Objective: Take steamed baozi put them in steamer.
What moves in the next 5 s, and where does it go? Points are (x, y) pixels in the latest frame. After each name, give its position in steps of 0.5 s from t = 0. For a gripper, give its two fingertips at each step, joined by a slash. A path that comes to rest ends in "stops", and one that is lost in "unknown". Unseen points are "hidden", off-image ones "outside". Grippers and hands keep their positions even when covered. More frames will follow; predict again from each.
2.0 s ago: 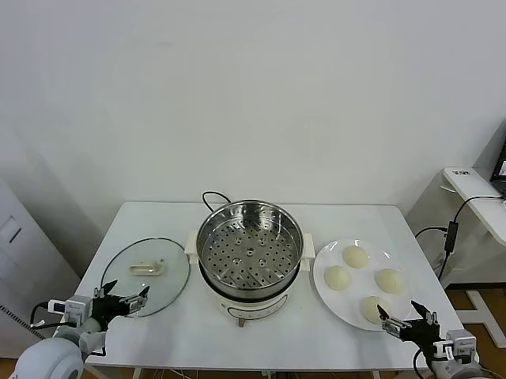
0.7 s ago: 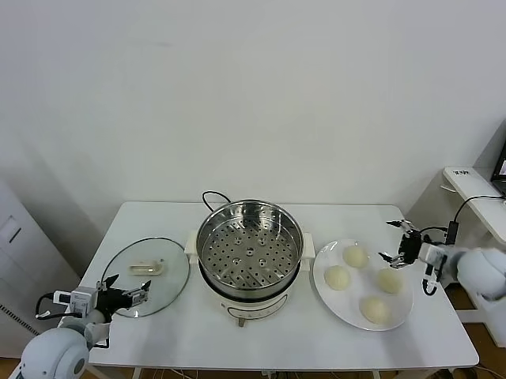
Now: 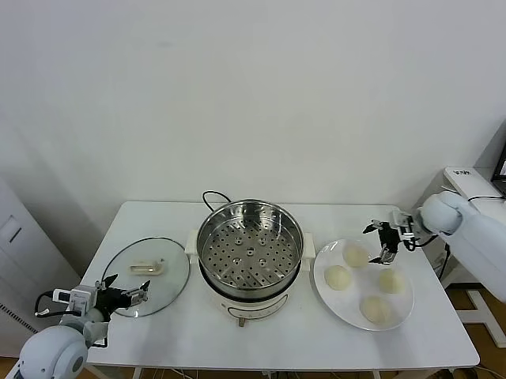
white baozi: (355, 256) (355, 256) (355, 256) (353, 241) (339, 210) (288, 205) (255, 211) (255, 225) (253, 231) stops
right gripper: (368, 261)/(363, 232) (362, 264)/(353, 237) (357, 265)/(350, 245) (355, 249)/(348, 230) (342, 217)/(334, 201) (297, 208)/(282, 197) (268, 211)/(247, 206) (266, 224)/(245, 220) (271, 228)/(238, 223) (286, 218)/(251, 209) (314, 213)/(286, 197)

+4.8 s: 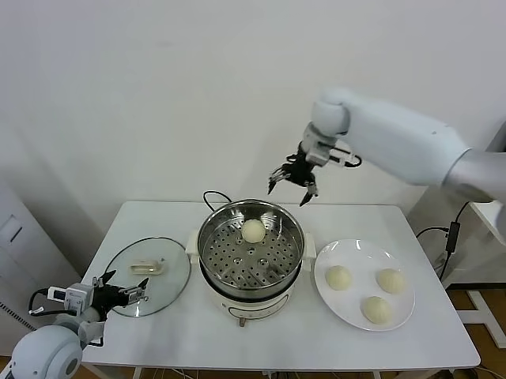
white baozi: (338, 277) (338, 277) (338, 277) (338, 277) (338, 277) (338, 278) (341, 267) (337, 237) (294, 220) (252, 227) (232, 240)
right gripper: (300, 205)/(268, 193) (335, 225)/(312, 203) (348, 249)/(332, 222) (348, 271)/(336, 243) (344, 288)/(334, 260) (343, 291)/(336, 267) (345, 277)/(339, 257) (339, 248)/(334, 226) (296, 230)/(294, 207) (253, 237)/(256, 214) (232, 251)/(238, 228)

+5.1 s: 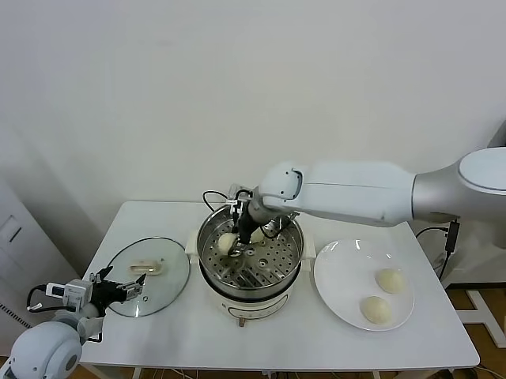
white baozi: (376, 310) (376, 310) (376, 310) (376, 310) (376, 310) (375, 310) (375, 310) (375, 310) (368, 264) (316, 209) (263, 236)
right gripper: (229, 254)/(235, 231) (225, 261)/(229, 236) (254, 243)/(255, 214) (341, 255)/(334, 225) (379, 292)/(365, 261) (379, 301)/(368, 273) (380, 311)/(371, 285) (380, 320)/(374, 298) (372, 272)/(366, 252) (323, 215)/(313, 197) (275, 234)/(255, 226)

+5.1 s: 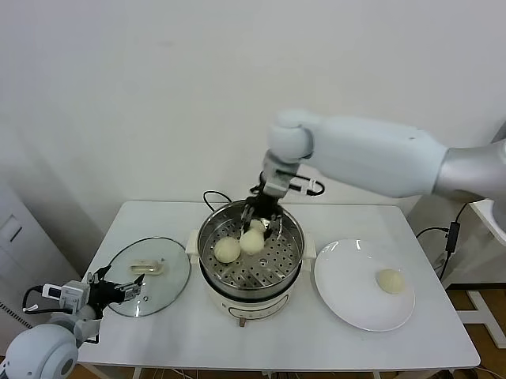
white baozi: (252, 242) (245, 268) (248, 274) stops
left gripper: (111, 265)/(145, 273) (109, 265)/(143, 274) (109, 265)/(143, 274) (108, 265)/(142, 273) (106, 265)/(140, 273) stops
right gripper: (266, 238)/(244, 232) (258, 262)/(236, 263) (261, 270)/(238, 273) (281, 242)/(252, 234) (309, 219)/(277, 201) (367, 224)/(341, 201) (398, 253)/(377, 228) (404, 276)/(386, 250) (399, 285)/(383, 259) (398, 282)/(387, 260) (397, 280)/(390, 261)

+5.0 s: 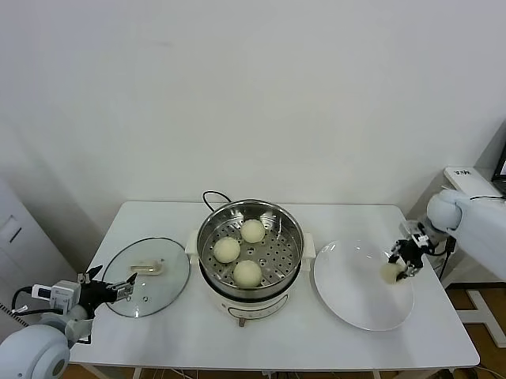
white baozi: (392, 272) (351, 246) (311, 220) (295, 233) (278, 246) stops
left gripper: (103, 265)/(137, 272) (104, 264)/(138, 272) (105, 263)/(139, 271) (106, 263)/(140, 270) (107, 262)/(141, 269) (104, 261)/(138, 268) (102, 260)/(136, 268) (99, 259)/(133, 268) (96, 255)/(126, 271) (104, 252)/(125, 272) (126, 252)/(133, 271)
right gripper: (397, 280)/(390, 261) (355, 254)/(351, 234) (312, 228)/(312, 206) (296, 241)/(297, 219) (280, 253)/(281, 232) (283, 233)/(290, 212) (286, 213)/(298, 192) (296, 199)/(314, 179) (335, 212)/(360, 201) (361, 225)/(391, 219) (367, 238)/(397, 235)

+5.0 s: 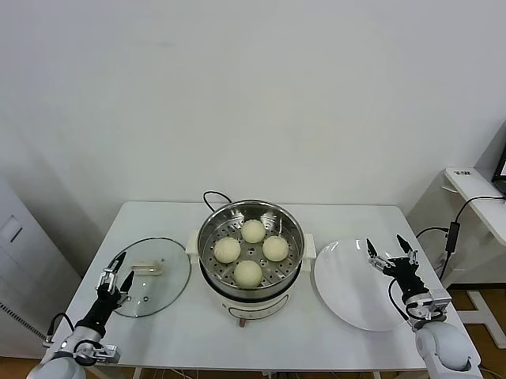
glass lid with cream handle: (146, 276) (146, 276) (145, 275) (141, 271) (136, 266) (137, 253) (145, 230) (172, 222) (209, 227) (237, 234) (248, 240)
left gripper: (126, 252)/(133, 271) (132, 253)/(137, 271) (137, 252)/(140, 270) (137, 248)/(138, 262) (137, 243)/(136, 254) (140, 229)/(138, 239) (147, 203)/(146, 213) (175, 193)/(175, 203) (212, 198)/(213, 207) (241, 205)/(241, 214) (254, 212)/(254, 220)

